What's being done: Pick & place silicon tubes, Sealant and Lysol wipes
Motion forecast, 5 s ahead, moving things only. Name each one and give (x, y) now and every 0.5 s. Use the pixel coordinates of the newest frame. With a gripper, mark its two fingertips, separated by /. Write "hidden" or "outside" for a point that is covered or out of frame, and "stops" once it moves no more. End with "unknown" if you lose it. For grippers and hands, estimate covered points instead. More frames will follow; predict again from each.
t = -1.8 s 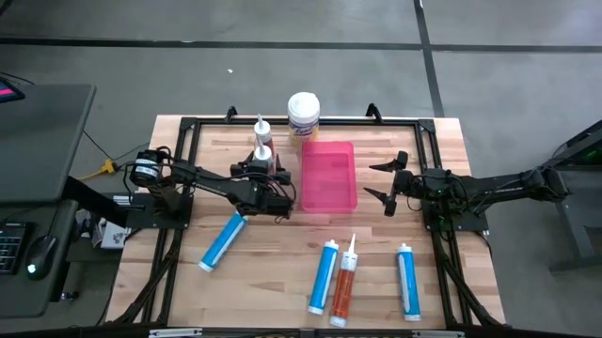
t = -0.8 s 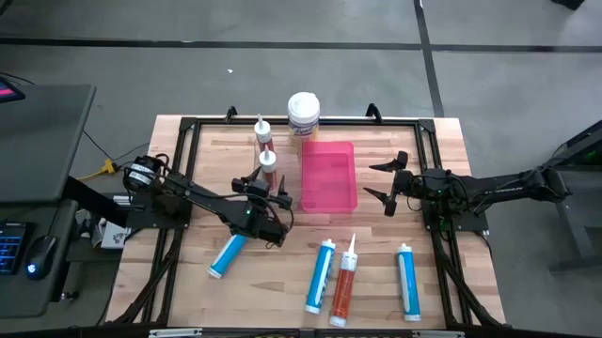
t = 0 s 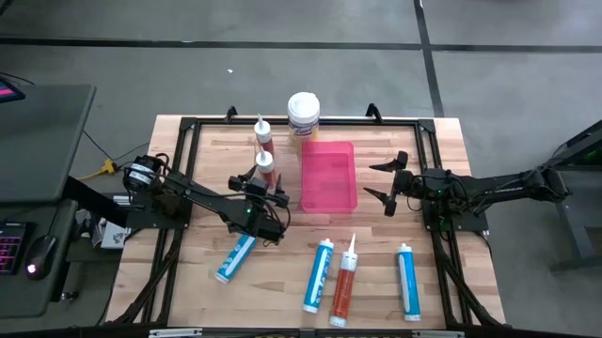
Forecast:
robot's left gripper: (257, 166)/(279, 174) (256, 164)/(279, 172) (258, 181)/(280, 192) (235, 213)/(255, 225) (221, 240)/(240, 252) (223, 238)/(241, 252) (221, 235)/(239, 247) (219, 241)/(236, 253) (220, 244)/(236, 256) (222, 244)/(238, 257) (226, 245)/(242, 259)

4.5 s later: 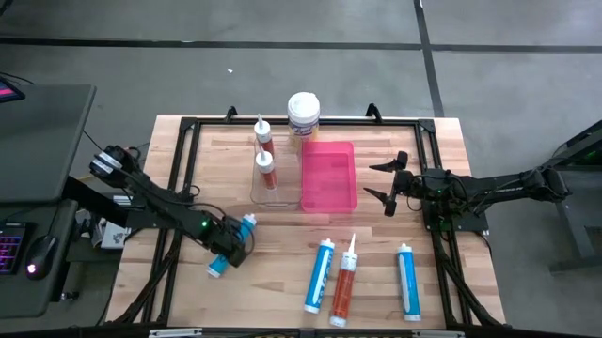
blue silicone tube: (231, 246) (234, 247) (236, 248) (239, 250) (242, 252) (243, 253) (255, 264) (268, 271) (273, 273) (279, 275) (298, 271)
robot's left gripper: (222, 244)/(238, 257) (226, 245)/(242, 259) (231, 248)/(248, 261) (233, 249)/(248, 260) (234, 252)/(243, 259) (234, 255)/(242, 263) (250, 265)/(257, 274) (266, 273)/(274, 281) (271, 276)/(279, 283) (278, 277)/(285, 284) (299, 276)/(305, 283)
robot's right gripper: (363, 187)/(368, 167) (363, 188)/(368, 167) (363, 188)/(368, 167) (363, 188)/(368, 167) (363, 188)/(368, 167) (363, 188)/(368, 167) (363, 188)/(368, 167) (363, 188)/(368, 167) (363, 186)/(369, 165) (364, 190)/(365, 180) (370, 201)/(364, 192)

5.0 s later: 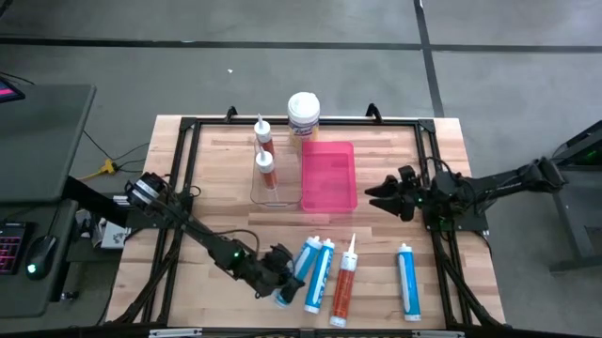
blue silicone tube: (298, 271) (318, 261) (328, 254) (333, 248) (333, 249) (332, 252) (333, 257) stops
robot's left gripper: (299, 276)/(305, 283) (321, 266)/(325, 274) (331, 260)/(335, 269) (335, 253)/(340, 261) (333, 255)/(337, 264) (328, 256)/(332, 266) (331, 261)/(334, 272) (334, 260)/(338, 270) (335, 263)/(337, 274) stops
robot's right gripper: (370, 201)/(364, 192) (372, 200)/(366, 190) (372, 201)/(366, 192) (371, 201)/(365, 192) (363, 212)/(361, 201) (364, 249)/(366, 236) (347, 268)/(352, 251) (347, 279)/(350, 261) (341, 268)/(345, 249) (327, 257)/(328, 238) (322, 250)/(322, 236)

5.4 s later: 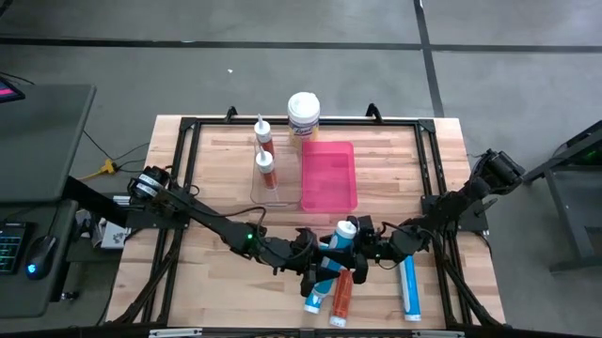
blue silicone tube: (334, 256) (335, 253) (343, 234) (346, 208) (336, 179) (326, 170) (324, 173) (320, 177) (315, 179) stops
robot's left gripper: (338, 264)/(340, 275) (335, 257)/(341, 276) (314, 243)/(323, 261) (271, 228)/(283, 247) (239, 227)/(253, 244) stops
robot's right gripper: (321, 250)/(320, 240) (320, 250)/(320, 240) (325, 237)/(328, 228) (330, 198)/(334, 192) (324, 163)/(329, 161) (306, 157)/(314, 156) (311, 158)/(320, 158) (310, 164)/(319, 164) (308, 165)/(321, 166) (308, 159)/(320, 159) (335, 181)/(347, 174)

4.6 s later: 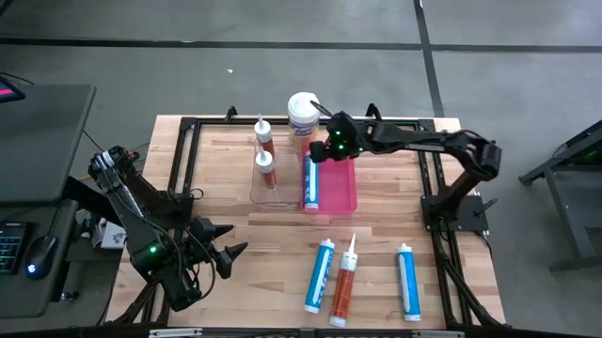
robot's left gripper: (234, 228)/(248, 244) (235, 229)/(248, 244) (236, 230)/(249, 245) (237, 233)/(251, 248) (238, 233)/(251, 248) (237, 236)/(250, 252) (235, 256)/(248, 272) (233, 275)/(246, 290) stops
robot's right gripper: (309, 158)/(321, 157) (343, 189)/(355, 182) (364, 225)/(376, 215) (383, 261)/(394, 251) (395, 275)/(408, 267) (408, 271)/(423, 264) (408, 269)/(423, 262) (407, 276)/(422, 269) (403, 278)/(418, 271) stops

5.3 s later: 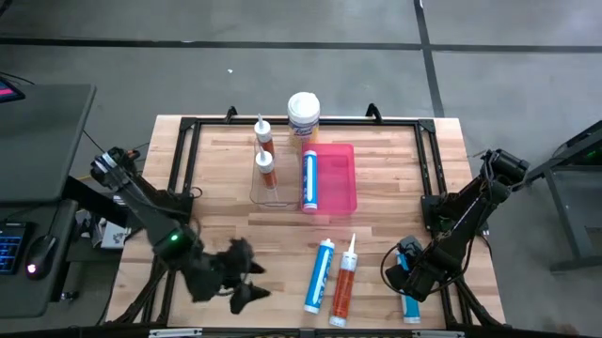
robot's left gripper: (266, 274)/(272, 295) (279, 256)/(281, 281) stops
robot's right gripper: (401, 276)/(415, 269) (401, 276)/(415, 269) (403, 279)/(418, 272) (400, 275)/(415, 269) (402, 275)/(418, 269) (399, 282)/(415, 277) (396, 281)/(412, 277) (395, 280)/(411, 275) (392, 277)/(407, 273) (393, 275)/(405, 271) (389, 270)/(401, 266)

